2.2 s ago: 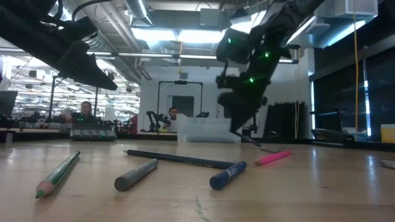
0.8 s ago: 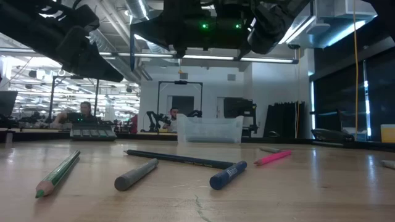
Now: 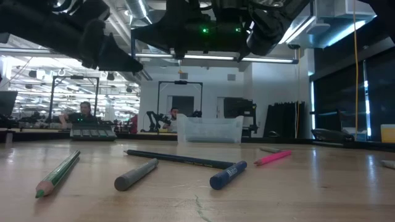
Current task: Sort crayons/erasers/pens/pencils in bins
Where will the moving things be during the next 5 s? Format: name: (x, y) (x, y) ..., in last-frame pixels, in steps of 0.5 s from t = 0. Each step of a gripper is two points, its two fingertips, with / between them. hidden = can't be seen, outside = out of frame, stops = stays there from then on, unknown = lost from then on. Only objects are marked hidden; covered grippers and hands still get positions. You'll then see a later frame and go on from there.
dark blue pen: (133, 52) (135, 67) (133, 70) (127, 81) (114, 70) (131, 51) (198, 59) (150, 62) hidden hidden hidden
robot's left gripper: (139, 69)/(142, 68) (140, 65)/(140, 65) (138, 68)/(138, 68) (131, 82)/(131, 82) (106, 66)/(106, 66) (138, 51)/(138, 51) (224, 60)/(224, 59) (108, 68)/(108, 68) outside outside outside
robot's right gripper: (132, 32)/(133, 34) (132, 48)/(133, 49) (133, 55)/(136, 57) (162, 52)/(167, 54) (192, 58)/(196, 58) (189, 52)/(189, 55) (258, 42)/(259, 43) (256, 49)/(257, 49) (224, 62)/(226, 62) (220, 65)/(220, 66) (271, 75)/(266, 77)

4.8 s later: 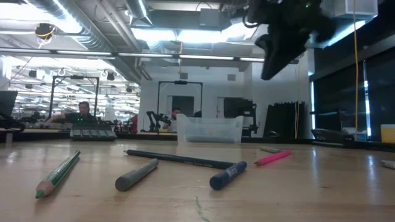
gray marker: (272, 150) (272, 150) (272, 150) (272, 150) (272, 150) (270, 150) (276, 149) (273, 120) (246, 95) (231, 94) (215, 94)
robot's left gripper: outside (52, 68)/(47, 58) (143, 109)/(138, 108) (165, 101)/(163, 104) (182, 100)/(181, 103) (188, 100)/(187, 103) (196, 102)/(194, 102) (215, 94)/(215, 92) (224, 73)/(223, 69) (213, 89)/(213, 87) (212, 86)/(212, 85)
robot's right gripper: (266, 80)/(263, 80) (285, 80)/(281, 82) (254, 88)/(255, 88) (259, 129)/(264, 128) (265, 146)/(271, 145) (265, 159)/(271, 157) (266, 149)/(269, 147) (254, 109)/(258, 108) (241, 97)/(243, 94) (220, 82)/(220, 78) (212, 96)/(212, 92)

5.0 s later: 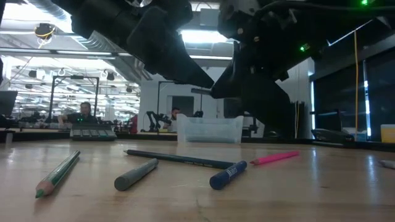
gray marker: (215, 94) (233, 134) (246, 151) (253, 153) (257, 153) (240, 129) (227, 110) (224, 103) (220, 97) (200, 100) hidden
pink pencil: (275, 158) (275, 158) (275, 158) (283, 158) (287, 158) stops
robot's left gripper: (212, 86)/(212, 85) (205, 89)/(207, 89) (200, 94)/(202, 94) (196, 98)/(198, 99) (196, 99)/(198, 98) (198, 93)/(199, 94) (216, 62)/(216, 61) (203, 86)/(203, 83) (200, 90)/(199, 89) (188, 98)/(188, 98) (74, 57)/(73, 56)
robot's right gripper: (212, 96)/(212, 92) (209, 94)/(209, 91) (216, 108)/(216, 105) (247, 156)/(250, 153) (269, 162)/(270, 160) (250, 137)/(249, 136) (235, 114)/(234, 114) (220, 101)/(219, 100) (217, 96)/(216, 96) (217, 92)/(216, 91) (229, 61)/(229, 63)

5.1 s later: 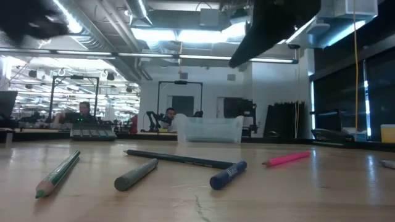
blue marker: (228, 175) (228, 175) (228, 175) (228, 175) (228, 174) (226, 172) (221, 161) (202, 114) (183, 67) (175, 17) (175, 17)
black pencil: (181, 160) (181, 160) (181, 160) (181, 160) (178, 160) (169, 162) (162, 163) stops
robot's left gripper: (9, 47)/(7, 46) outside outside outside outside (20, 37)/(1, 25) (122, 36)/(116, 28) (142, 61)/(138, 53) (144, 65)/(139, 59) (171, 23)/(167, 14) outside
robot's right gripper: (232, 65)/(230, 67) (226, 75)/(226, 78) (233, 72)/(230, 81) (230, 118)/(228, 120) (243, 121)/(222, 122) (248, 172)/(224, 166) (254, 180)/(248, 178) (221, 143)/(218, 141) (179, 67)/(179, 69) (177, 22)/(176, 25) (177, 19)/(176, 22)

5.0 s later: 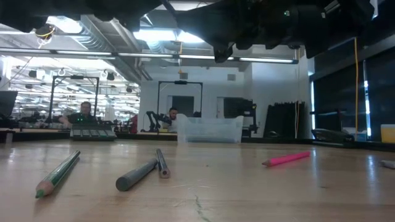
gray marker: (137, 174) (137, 174) (137, 174) (137, 174) (137, 174) (137, 174) (138, 174) (141, 172) (143, 161) (136, 105) (126, 39)
black pencil: (162, 163) (162, 163) (162, 163) (162, 163) (162, 163) (162, 163) (162, 163) (171, 161) (184, 158) (193, 157) (201, 156)
robot's left gripper: outside outside (127, 21)/(126, 20) outside outside outside outside outside (46, 60)/(36, 53) (76, 60)/(66, 58) (88, 39)/(77, 35)
robot's right gripper: (177, 19)/(176, 22) (177, 16)/(176, 20) (175, 28)/(177, 39) (180, 62)/(183, 71) (184, 65)/(185, 76) (183, 132)/(179, 131) (134, 129)/(117, 125) (162, 173)/(151, 168) (164, 164)/(161, 163) (138, 123)/(136, 124) (130, 27)/(128, 30)

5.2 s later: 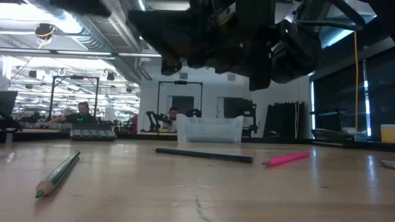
gray marker: (122, 12) (121, 11) (113, 15) hidden hidden hidden hidden hidden hidden hidden hidden
robot's left gripper: (110, 14)/(101, 8) outside outside outside outside outside (35, 30)/(19, 20) (91, 36)/(80, 27) (125, 55)/(119, 52) (137, 62)/(134, 59) (149, 70)/(149, 67)
robot's right gripper: (129, 16)/(127, 20) (129, 15)/(127, 18) (125, 33)/(123, 37) (126, 81)/(129, 88) (138, 87)/(141, 93) (148, 116)/(150, 118) (238, 95)/(232, 93) (383, 128)/(361, 125) outside (385, 182)/(357, 177) (349, 173)/(346, 172)

